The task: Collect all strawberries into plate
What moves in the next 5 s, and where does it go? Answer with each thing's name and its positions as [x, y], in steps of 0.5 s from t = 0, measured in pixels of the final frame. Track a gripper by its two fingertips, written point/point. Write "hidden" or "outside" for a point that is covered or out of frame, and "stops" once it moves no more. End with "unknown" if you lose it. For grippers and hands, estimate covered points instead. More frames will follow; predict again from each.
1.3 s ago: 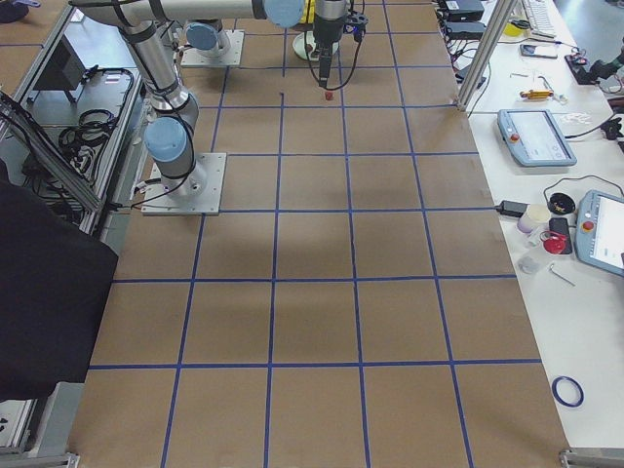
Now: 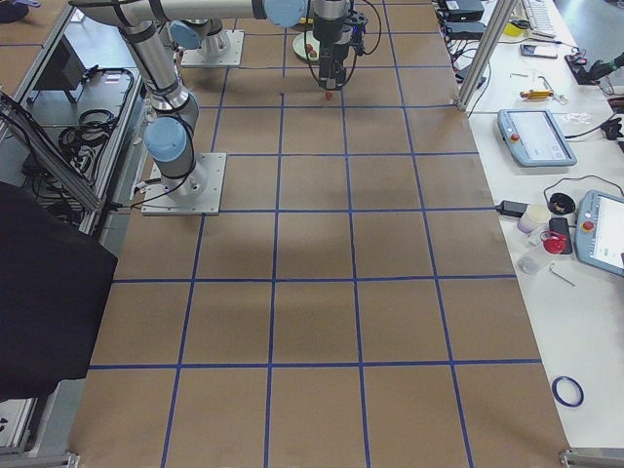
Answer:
red strawberry: [329, 96] [329, 96] [329, 96] hidden hidden hidden hidden hidden [317, 47] stops
robot's left gripper: [331, 77]/[337, 88] [327, 90]/[332, 100] [327, 94]/[330, 100] [327, 87]/[329, 92] [324, 56]/[324, 62] [315, 40]/[314, 45] [316, 40]/[316, 45] [321, 30]/[320, 42] [330, 10]/[330, 23] outside/[330, 2] outside

